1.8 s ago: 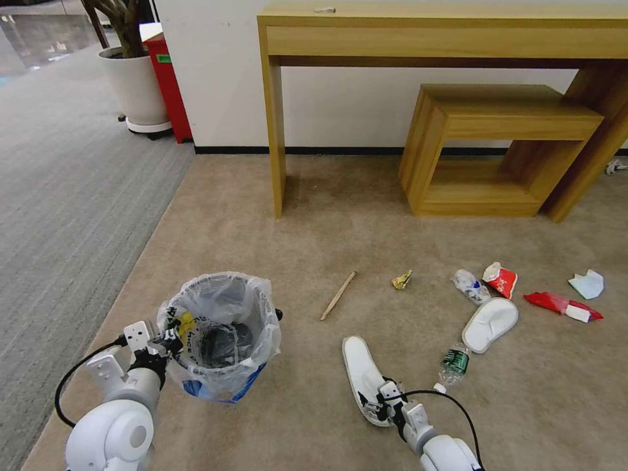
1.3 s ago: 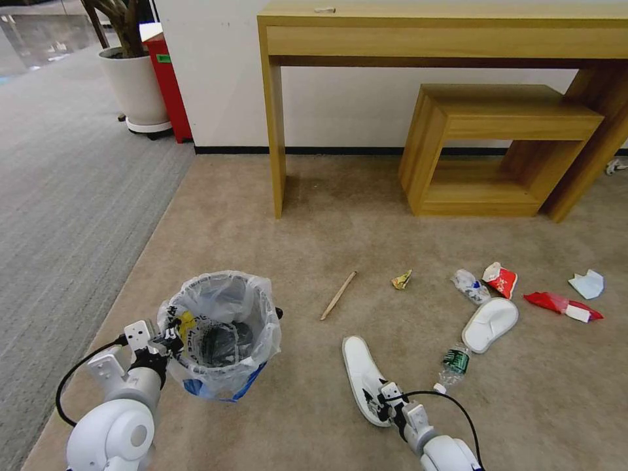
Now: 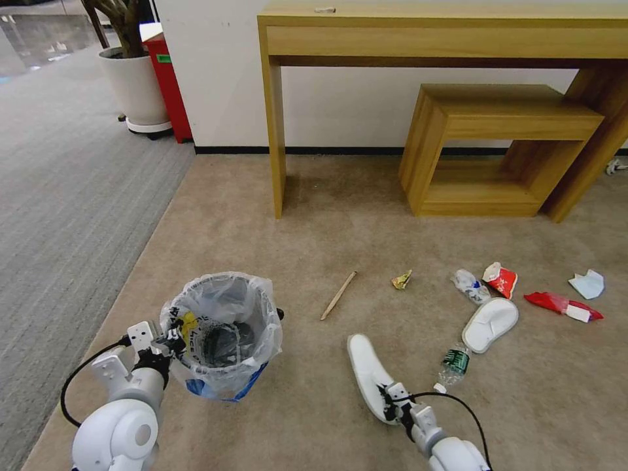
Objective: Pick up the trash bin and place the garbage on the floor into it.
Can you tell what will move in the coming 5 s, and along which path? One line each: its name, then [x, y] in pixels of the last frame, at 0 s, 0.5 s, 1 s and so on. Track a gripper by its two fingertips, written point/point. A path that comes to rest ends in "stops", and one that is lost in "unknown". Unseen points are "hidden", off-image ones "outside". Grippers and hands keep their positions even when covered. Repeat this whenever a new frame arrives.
trash bin with plastic liner: [223, 335] [226, 337] [229, 339] [234, 341] [240, 346] [246, 351] [256, 357] [263, 359] [267, 357] stops
white slipper: [374, 380] [398, 363] [398, 344] [380, 325] [362, 313] [343, 301] [319, 291] [291, 271] [252, 277] [233, 285] [218, 294]
robot's left gripper: [179, 323]/[180, 323] [182, 326]/[184, 326] [183, 327]/[185, 326] [189, 327]/[190, 327] [194, 329]/[195, 328] [204, 333]/[205, 333] [213, 337]/[214, 336] [223, 339]/[224, 338] [228, 338]/[229, 338] stops
robot's right gripper: [378, 385]/[378, 385] [406, 374]/[406, 374] [411, 347]/[411, 348] [385, 335]/[385, 335] [371, 328]/[371, 328] [355, 315]/[355, 315] [332, 308]/[332, 308] [303, 289]/[303, 289] [268, 295]/[268, 295] [241, 310]/[241, 310] [234, 314]/[234, 315]

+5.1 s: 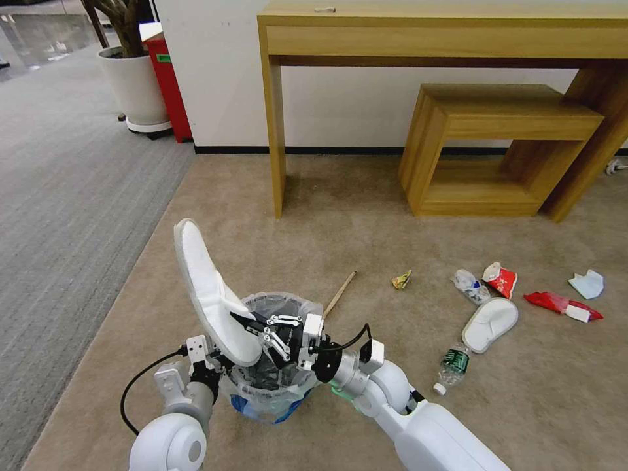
trash bin with plastic liner: [270, 355] [267, 353] [264, 352] [261, 350] [259, 349] [257, 347] [251, 343] [245, 340] [241, 336] [237, 333] [234, 332]
white slipper: [215, 295] [230, 319] [244, 343] [256, 362] [253, 361] [249, 360] [244, 357] [239, 354] [235, 350] [230, 347] [227, 346]
robot's left gripper: [230, 337]/[231, 336] [227, 335]/[228, 334] [223, 332]/[224, 332] [221, 331]/[222, 331] [216, 333]/[217, 332] [214, 330]/[215, 330] [208, 327]/[209, 327] [201, 323]/[202, 323] [197, 320]/[198, 320] [194, 317]/[195, 317] [192, 316]/[193, 316]
robot's right gripper: [234, 315]/[234, 315] [240, 316]/[240, 316] [249, 309]/[238, 331] [265, 298]/[242, 344] [313, 261]/[285, 294] [371, 241]/[336, 260] [445, 266]/[402, 268] [490, 293]/[443, 288] [480, 291]/[436, 290] [473, 292]/[430, 292] [476, 292]/[431, 292]

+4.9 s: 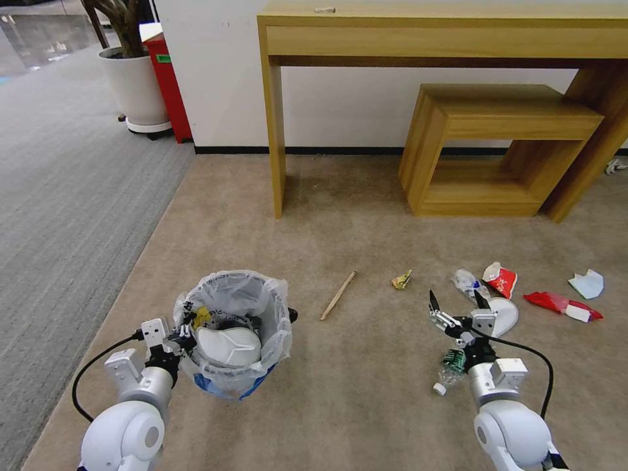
robot's right gripper: [475, 292]/[431, 293] [475, 293]/[431, 293] [495, 323]/[451, 318] [491, 357]/[447, 349] [468, 379]/[426, 370] [456, 385]/[417, 375] [462, 377]/[424, 365] [471, 376]/[433, 362] [473, 376]/[436, 362] [468, 375]/[432, 361] [465, 376]/[431, 362]

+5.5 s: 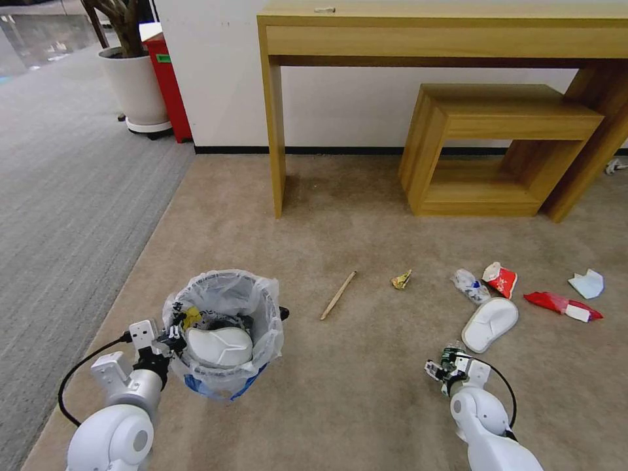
trash bin with plastic liner: [225, 333] [224, 332] [224, 332] [223, 331] [223, 332] [225, 334] [229, 336] [234, 338] [240, 342] [248, 349] [259, 355]
white slipper: [219, 346] [218, 346] [218, 346] [218, 345] [218, 345] [219, 347] [221, 349] [226, 351] [231, 354] [238, 360] [246, 365]
plastic bottle with green label: [450, 367] [450, 367] [449, 367] [449, 367] [450, 367] [448, 361] [440, 341] [426, 311] [405, 291] [389, 291] [369, 302]
robot's left gripper: [181, 317]/[182, 317] [182, 318]/[183, 317] [180, 318]/[181, 317] [180, 317]/[181, 316] [180, 316]/[181, 316] [182, 319]/[183, 318] [185, 320]/[186, 320] [190, 321]/[191, 321] [197, 323]/[198, 323] [206, 326]/[207, 326] [218, 331]/[219, 331]
robot's right gripper: [463, 374]/[430, 361] [475, 376]/[440, 361] [472, 376]/[438, 361] [463, 377]/[440, 367] [455, 373]/[445, 369] [451, 370]/[444, 367] [436, 342]/[430, 341] [425, 314]/[419, 315] [400, 294]/[396, 297] [384, 293]/[380, 297] [364, 305]/[361, 311]

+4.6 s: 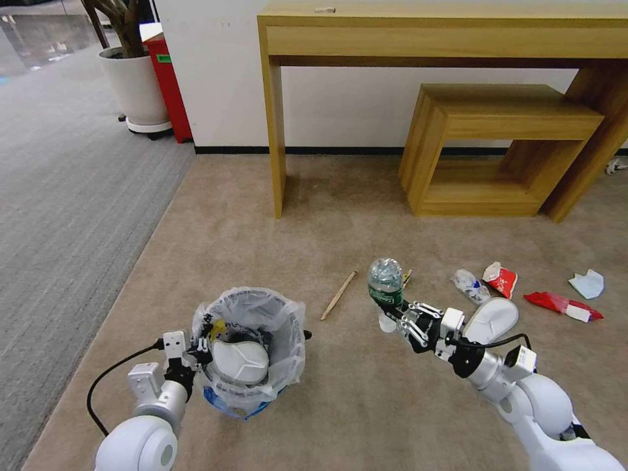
trash bin with plastic liner: [250, 350] [261, 356] [269, 362] [272, 362] [274, 363] [276, 361] [271, 352] [270, 348] [274, 346] stops
white slipper: [239, 361] [247, 366] [255, 371] [259, 371] [263, 370] [266, 369] [264, 362] [265, 360] [269, 359] stops
plastic bottle with green label: [386, 291] [365, 304] [338, 316] [317, 320] [296, 324] [279, 326] [279, 325] [279, 323] [272, 319] [266, 327] [274, 340]
robot's left gripper: [208, 327]/[209, 327] [220, 332]/[221, 332] [228, 336]/[229, 336] [236, 338]/[237, 338] [240, 337]/[241, 337] [243, 336]/[244, 336] [230, 328]/[231, 328] [230, 326]/[232, 326] [235, 325]/[236, 324] stops
robot's right gripper: [381, 295]/[378, 300] [358, 310]/[356, 316] [332, 322]/[331, 329] [310, 312]/[308, 318] [290, 325]/[288, 332] [273, 333]/[271, 340] [275, 332]/[273, 339] [277, 329]/[276, 336] [269, 324]/[267, 330] [272, 313]/[260, 342] [285, 305]/[267, 351]

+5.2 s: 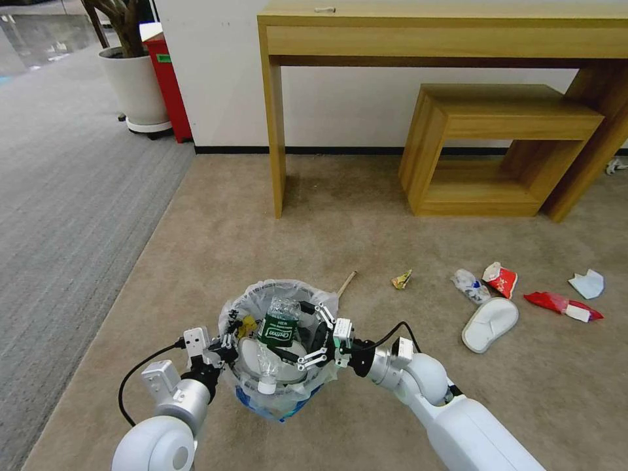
trash bin with plastic liner: [279, 348] [285, 354] [286, 356] [286, 356] [285, 355] [287, 356] [291, 359] [291, 362] [284, 361] [276, 357] [268, 352]
white slipper: [273, 360] [279, 365] [278, 366] [276, 365] [276, 365] [279, 367] [283, 369] [282, 371] [274, 371] [266, 368] [258, 362]
plastic bottle with green label: [277, 340] [284, 331] [282, 326] [286, 329] [297, 337] [303, 350] [305, 363] [305, 367] [298, 367] [289, 362] [281, 356]
robot's left gripper: [237, 325]/[239, 325] [244, 328]/[245, 328] [246, 329]/[248, 328] [246, 328]/[247, 328] [243, 325]/[244, 325] [245, 328]/[246, 327] [251, 332]/[253, 332] [249, 336]/[250, 336] [243, 338]/[244, 337] [235, 333]/[236, 333] [226, 328]/[227, 328]
robot's right gripper: [289, 304]/[270, 349] [295, 296]/[276, 339] [293, 291]/[273, 333] [298, 294]/[279, 336] [310, 294]/[293, 338] [312, 310]/[296, 358] [306, 310]/[290, 360] [314, 291]/[292, 334] [338, 267]/[311, 296] [394, 255]/[359, 267] [466, 266]/[423, 262]

